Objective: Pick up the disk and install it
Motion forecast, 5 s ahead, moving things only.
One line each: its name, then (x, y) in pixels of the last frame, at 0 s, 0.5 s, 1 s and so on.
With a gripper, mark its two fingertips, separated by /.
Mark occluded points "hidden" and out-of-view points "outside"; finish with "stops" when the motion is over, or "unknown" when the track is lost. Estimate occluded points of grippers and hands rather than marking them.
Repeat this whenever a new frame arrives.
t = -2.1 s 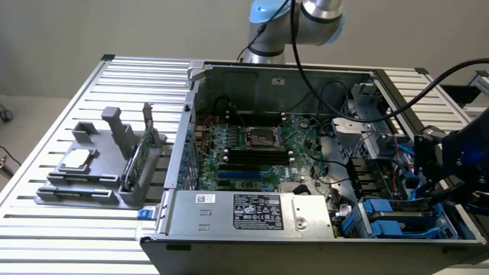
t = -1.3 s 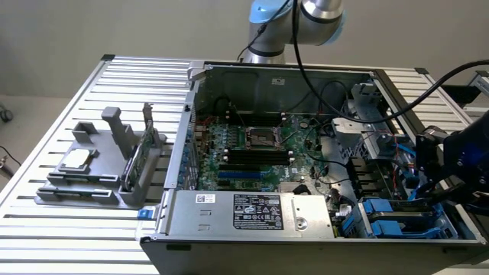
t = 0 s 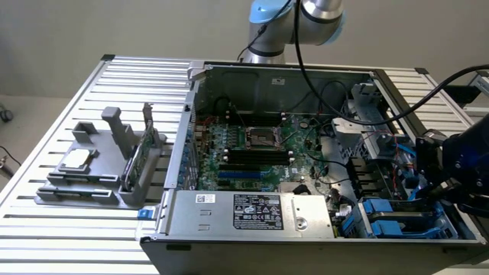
gripper: (433, 205)/(424, 197) (432, 202)/(427, 198) (431, 201)/(426, 196) (430, 201)/(426, 196) (430, 201)/(425, 196) (428, 198)/(423, 193) (423, 197)/(419, 192) (416, 197)/(411, 192) stops

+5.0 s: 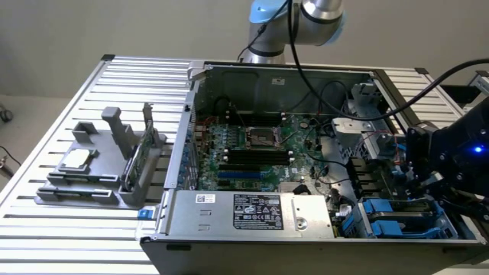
gripper: (416, 198)/(412, 193) (417, 198)/(413, 193) (418, 200)/(414, 195) (420, 205)/(416, 199) (421, 207)/(417, 202) (420, 208)/(416, 202) (422, 211)/(418, 206) stops

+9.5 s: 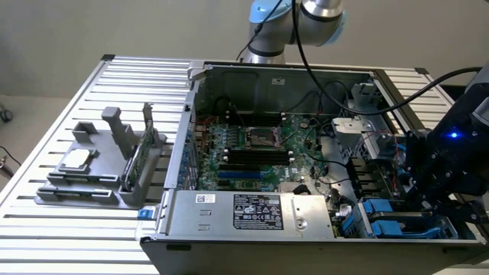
gripper: (418, 211)/(414, 205) (417, 210)/(414, 205) (417, 209)/(413, 204) (418, 210)/(414, 204) (418, 210)/(415, 204) (418, 210)/(415, 205) (417, 211)/(414, 206) (417, 212)/(413, 206) (420, 216)/(411, 201) (425, 212)/(415, 197) (424, 211)/(415, 195)

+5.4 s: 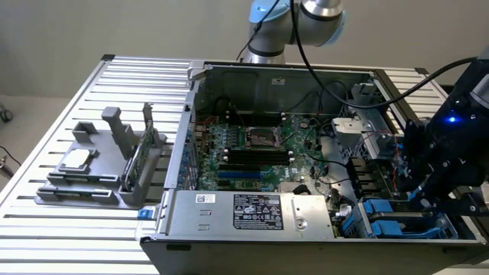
gripper: (416, 211)/(407, 195) (405, 210)/(396, 195) (398, 210)/(391, 195) (395, 203)/(394, 201) (395, 203)/(394, 202) (395, 203)/(394, 202) (395, 203)/(394, 202) (396, 205)/(393, 199) (397, 203)/(391, 192) (400, 192)/(394, 181) (402, 188)/(396, 177)

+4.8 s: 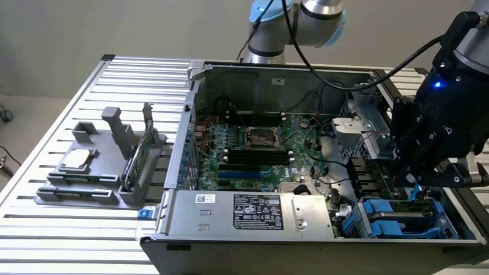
gripper: (402, 188)/(396, 178) (403, 187)/(396, 176) (405, 186)/(399, 176) (409, 186)/(402, 176) (412, 186)/(405, 176) (413, 186)/(406, 176) stops

